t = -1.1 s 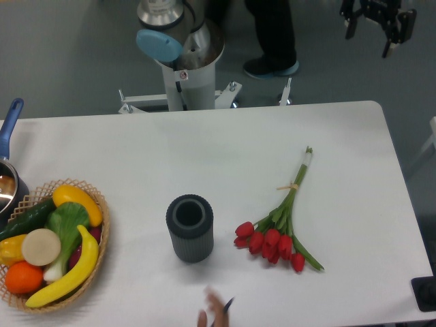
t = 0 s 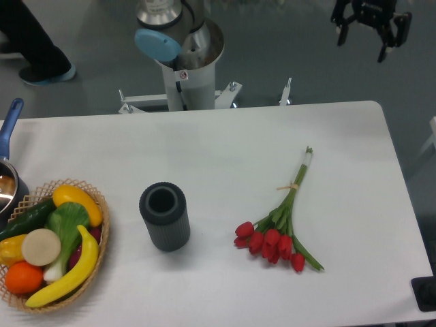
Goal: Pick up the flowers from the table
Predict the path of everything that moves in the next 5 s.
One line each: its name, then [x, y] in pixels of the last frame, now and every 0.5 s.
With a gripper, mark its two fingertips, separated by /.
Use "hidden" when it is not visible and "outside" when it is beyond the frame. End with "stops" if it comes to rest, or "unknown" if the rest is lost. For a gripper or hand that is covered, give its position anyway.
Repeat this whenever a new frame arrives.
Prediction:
gripper: [380, 58]/[343, 43] [367, 80]/[326, 68] [343, 113]/[304, 99] [320, 159]/[283, 144] [310, 186]/[275, 171] [310, 201]/[276, 185] [302, 209]/[270, 192] [299, 211]/[268, 195] [298, 217]/[266, 201] [291, 218]/[265, 205] [287, 217]/[273, 210]

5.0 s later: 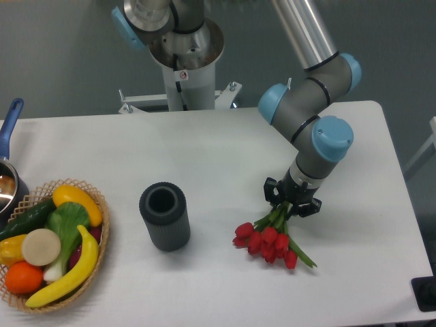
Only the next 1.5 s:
bouquet of red tulips: [279, 219] [281, 216] [289, 209] [296, 204]
gripper: [287, 217]/[273, 210] [287, 215]/[276, 210] [298, 210]/[286, 205] [308, 202]/[294, 197]

